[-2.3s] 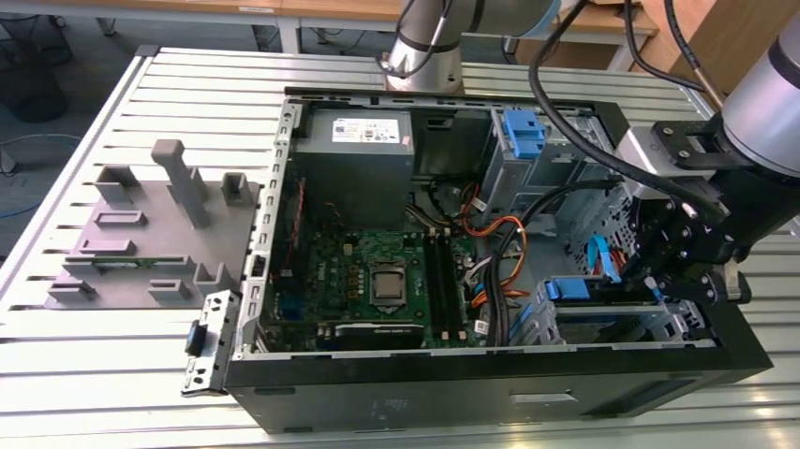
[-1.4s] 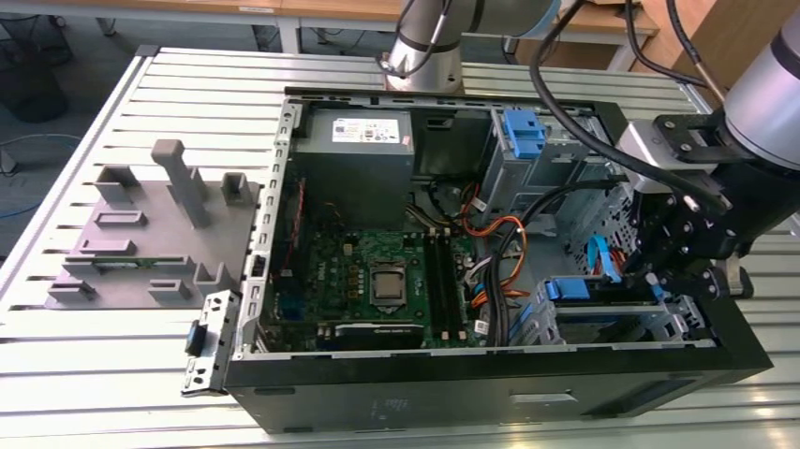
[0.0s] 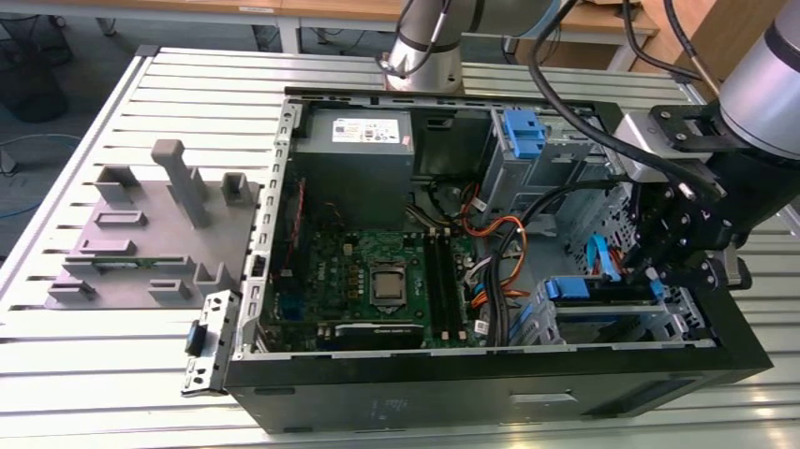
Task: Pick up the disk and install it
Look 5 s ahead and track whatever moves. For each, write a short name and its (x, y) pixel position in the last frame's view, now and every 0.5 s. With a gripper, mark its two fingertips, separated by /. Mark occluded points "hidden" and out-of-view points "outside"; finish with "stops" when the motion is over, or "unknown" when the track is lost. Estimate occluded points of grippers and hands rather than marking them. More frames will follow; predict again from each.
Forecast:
black robot gripper: (622, 268)/(628, 278) (623, 266)/(628, 276) (624, 264)/(629, 274) (623, 264)/(628, 274) (623, 265)/(628, 275) (622, 266)/(627, 276) (621, 267)/(626, 277) (623, 263)/(628, 274) (626, 258)/(631, 269) (629, 253)/(634, 265) (634, 248)/(639, 260)

